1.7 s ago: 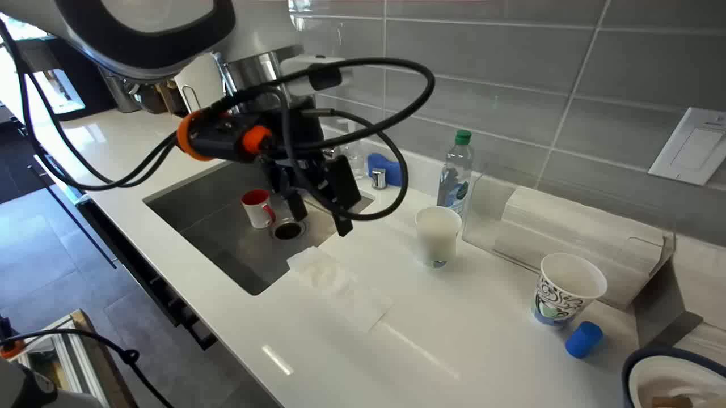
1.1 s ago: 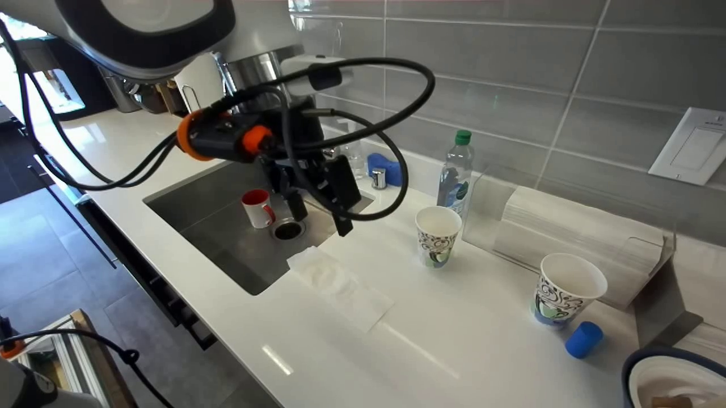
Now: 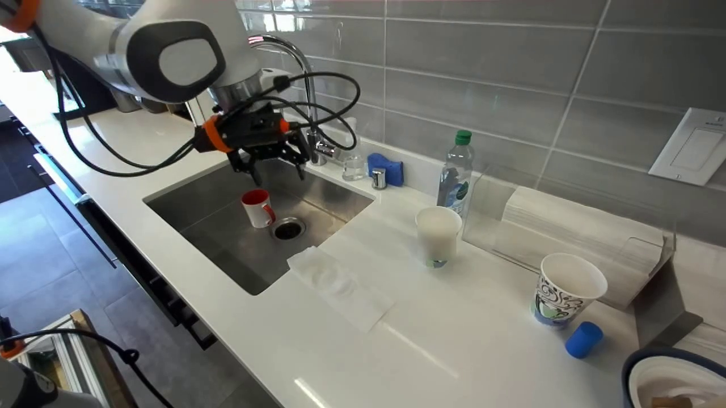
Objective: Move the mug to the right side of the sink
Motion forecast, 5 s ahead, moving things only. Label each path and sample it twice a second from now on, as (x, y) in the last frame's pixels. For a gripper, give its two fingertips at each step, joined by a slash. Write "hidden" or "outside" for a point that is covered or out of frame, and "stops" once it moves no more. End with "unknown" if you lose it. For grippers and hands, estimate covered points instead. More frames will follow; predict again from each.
gripper: (303, 178)/(264, 184) (282, 178)/(245, 188) (269, 173)/(234, 183) (269, 174)/(235, 184) (274, 193)/(243, 203) (282, 203)/(255, 213) (282, 204)/(257, 215) (282, 209)/(259, 221) (283, 210)/(261, 223) (279, 213)/(262, 223) (276, 217)/(267, 222)

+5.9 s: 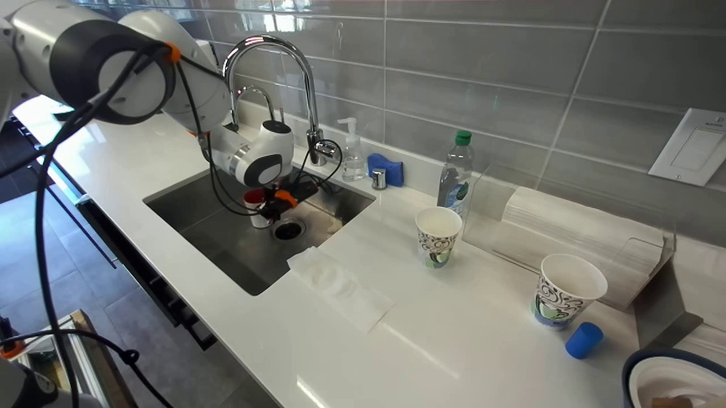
gripper: (277, 220)/(273, 222) (277, 219)/(273, 222) (279, 211)/(275, 213) (279, 207)/(275, 210) (280, 212)/(275, 215) (276, 221)/(271, 224) (269, 219)/(264, 221) (275, 218)/(262, 225) (281, 214)/(258, 225) (277, 220)/(264, 226) (278, 218)/(266, 224)

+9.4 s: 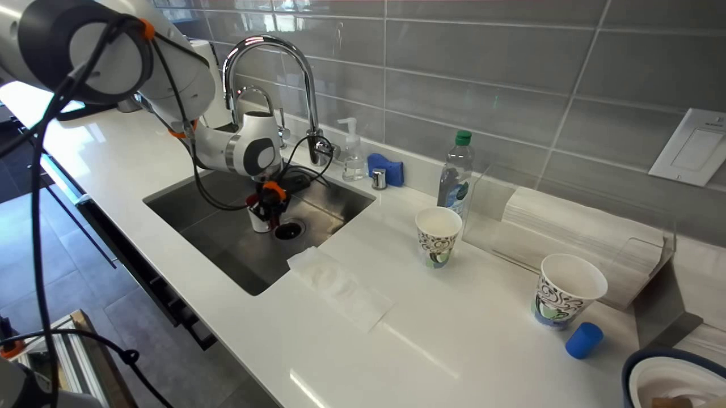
red and white mug: (261, 212) (266, 211) (276, 215) (284, 220) (282, 219) (276, 211) (269, 201) (265, 198) (266, 201) (267, 205) (269, 210)
gripper: (277, 225)/(272, 227) (280, 217)/(275, 219) (284, 211)/(279, 214) (284, 211)/(279, 213) (284, 210)/(279, 213) (278, 201)/(273, 204) (269, 189)/(264, 192) (264, 184)/(258, 186) (265, 191)/(259, 193) (265, 195)/(259, 197) (266, 199)/(261, 201)

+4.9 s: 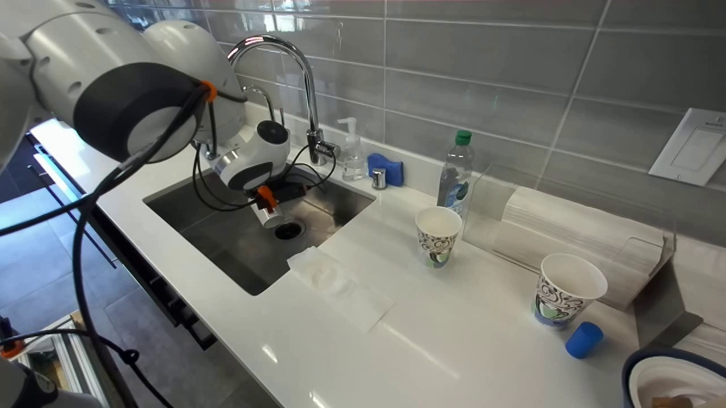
red and white mug: (268, 209) (273, 214) (279, 219) (284, 222) (285, 223) (286, 225) (288, 228) (287, 231) stops
gripper: (266, 197)/(260, 199) (272, 204)/(266, 206) (279, 208)/(273, 210) (286, 223)/(281, 225) (290, 233)/(284, 234) (290, 231)/(284, 232) (291, 236)/(285, 237) (291, 245)/(285, 246) (294, 250)/(285, 252) (302, 239)/(277, 245) (298, 225)/(265, 232)

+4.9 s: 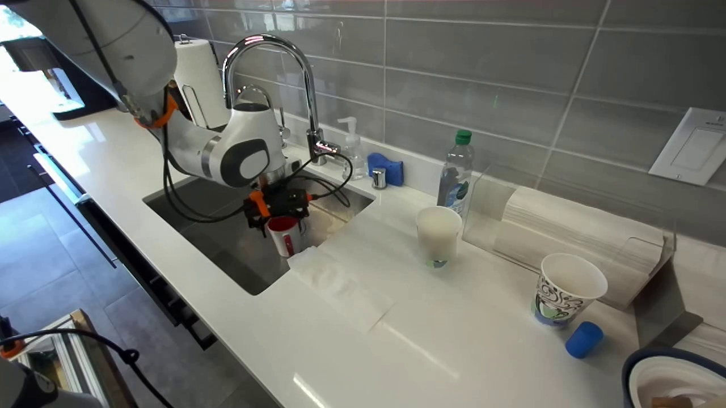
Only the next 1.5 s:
gripper: (299, 229)/(267, 236) (294, 217)/(260, 223) (294, 195)/(261, 199) (286, 194)/(252, 197)

